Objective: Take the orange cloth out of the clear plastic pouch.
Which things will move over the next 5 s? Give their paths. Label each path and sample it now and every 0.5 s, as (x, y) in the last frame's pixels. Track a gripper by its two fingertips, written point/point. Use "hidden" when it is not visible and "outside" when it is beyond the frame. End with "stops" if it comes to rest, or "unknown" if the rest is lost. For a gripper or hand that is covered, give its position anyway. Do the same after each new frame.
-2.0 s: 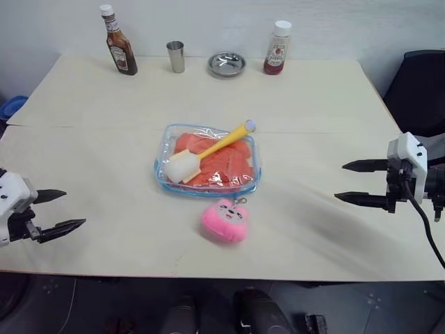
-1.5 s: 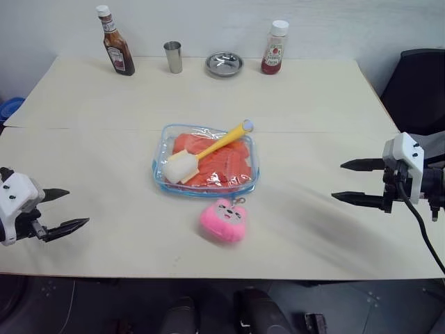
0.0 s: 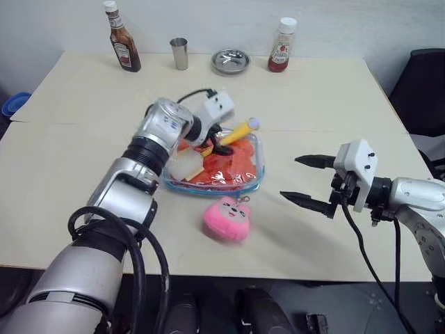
yellow-handled sponge brush: (207, 153) (211, 153) (117, 174) (57, 197) (58, 202) hidden hidden hidden (58, 202) hidden (58, 202)
clear plastic pouch with blue trim: (210, 159) (210, 159) (210, 159) (210, 159) (210, 159) (213, 158) (216, 157) (210, 161) (203, 165) stops
orange cloth: (215, 159) (215, 159) (215, 159) (215, 159) (215, 159) (215, 159) (217, 158) (211, 162) (204, 166) stops
left gripper: (218, 136)/(233, 152) (222, 142)/(228, 151) (134, 162)/(136, 168) (77, 174)/(80, 180) (86, 136)/(107, 157) (173, 156)/(173, 182) (177, 166)/(176, 184) (173, 173)/(172, 192) (168, 180)/(167, 199) (193, 183)/(189, 214) (226, 208)/(216, 239)
right gripper: (294, 159)/(280, 193) (298, 161)/(281, 194) (269, 164)/(260, 199) (251, 165)/(245, 202) (257, 166)/(252, 202) (268, 170)/(259, 205) (273, 169)/(262, 203) (273, 174)/(265, 210) (273, 180)/(267, 217) (274, 184)/(270, 221) (272, 177)/(267, 211)

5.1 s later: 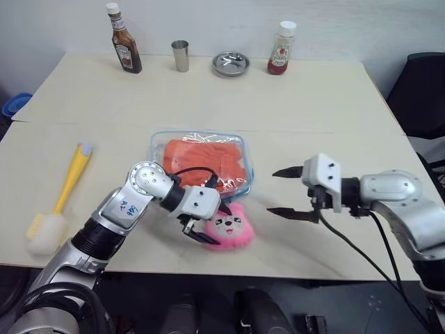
clear plastic pouch with blue trim: (200, 167) (200, 167) (202, 168) (209, 169) (214, 171) (215, 172) (215, 173) (216, 173) (212, 172) (211, 171) (208, 172)
orange cloth: (202, 168) (202, 168) (204, 168) (211, 169) (216, 171) (217, 172) (217, 172) (217, 172) (214, 171) (212, 170) (210, 170)
pink plush keychain: (229, 227) (222, 232) (211, 229) (177, 218) (151, 209) (155, 212) (161, 221) (161, 221) (139, 217) (129, 211) (123, 207)
left gripper: (232, 214)/(220, 244) (218, 228)/(213, 237) (200, 226)/(198, 235) (146, 220)/(146, 228) (105, 212)/(109, 221) (120, 195)/(127, 219) (140, 198)/(144, 225) (150, 213)/(149, 234) (122, 217)/(125, 224) (112, 214)/(115, 218) (108, 210)/(111, 214)
right gripper: (272, 175)/(266, 209) (245, 166)/(247, 197) (245, 179)/(249, 187) (254, 181)/(257, 186) (261, 182)/(263, 186) (261, 182)/(263, 195) (259, 181)/(263, 197) (257, 179)/(263, 196) (255, 178)/(261, 195) (256, 179)/(261, 193) (257, 187)/(260, 192)

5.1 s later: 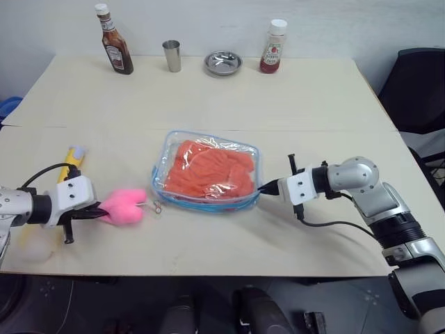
clear plastic pouch with blue trim: (208, 172) (212, 177) (213, 179) (220, 176) (229, 173) (237, 169) (239, 170) (241, 170) (243, 167) (245, 162) (248, 157)
orange cloth: (210, 170) (213, 178) (215, 178) (222, 176) (230, 174) (238, 171) (239, 172) (241, 172) (243, 180) (247, 189) (250, 199)
pink plush keychain: (122, 207) (104, 204) (123, 207) (136, 206) (148, 204) (159, 202) (161, 203) (163, 202) (170, 200) (178, 197) (186, 193)
left gripper: (107, 209)/(110, 214) (85, 207)/(88, 210) (99, 196)/(105, 214) (131, 188)/(137, 205) (168, 182)/(172, 193) (204, 176)/(208, 182) (209, 183)/(213, 188) (212, 186)/(216, 190) (212, 178)/(215, 182) (212, 168)/(215, 173) (211, 159)/(214, 163)
right gripper: (257, 189)/(259, 191) (267, 192)/(269, 194) (273, 183)/(274, 204) (269, 182)/(268, 206) (263, 184)/(260, 205) (257, 186)/(252, 205) (252, 186)/(247, 201) (251, 183)/(238, 202) (253, 195)/(244, 209) (256, 209)/(252, 218) (259, 223)/(260, 227)

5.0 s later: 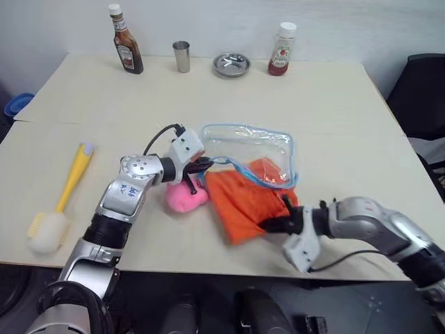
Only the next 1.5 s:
clear plastic pouch with blue trim: (248, 157) (242, 164) (237, 174) (230, 181)
orange cloth: (250, 199) (274, 207) (300, 189) (322, 176)
pink plush keychain: (186, 193) (179, 202) (172, 214) (165, 225)
left gripper: (211, 159)/(214, 163) (202, 170)/(205, 174) (198, 188)/(201, 192) (193, 200)/(193, 206)
right gripper: (259, 223)/(260, 227) (287, 230)/(287, 233) (304, 214)/(302, 218) (324, 198)/(316, 210)

